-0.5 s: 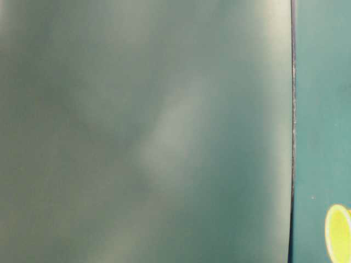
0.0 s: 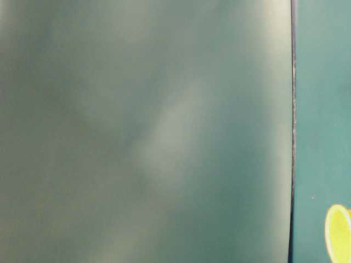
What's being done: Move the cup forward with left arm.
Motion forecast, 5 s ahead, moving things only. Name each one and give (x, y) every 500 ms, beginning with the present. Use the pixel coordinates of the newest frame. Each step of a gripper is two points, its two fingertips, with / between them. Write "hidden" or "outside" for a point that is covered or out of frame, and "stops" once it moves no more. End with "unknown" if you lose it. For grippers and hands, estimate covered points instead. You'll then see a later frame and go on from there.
yellow plastic cup: (344, 235) (344, 235) (344, 235) (344, 235) (344, 235) (344, 235) (344, 232) (343, 227) (343, 223) (344, 225) (347, 231)
black robot gripper: outside outside outside outside outside (344, 250)/(350, 262) (344, 245)/(350, 260) (344, 236)/(350, 256) (344, 227)/(350, 252) (346, 228)/(350, 254) (348, 237)/(350, 260)

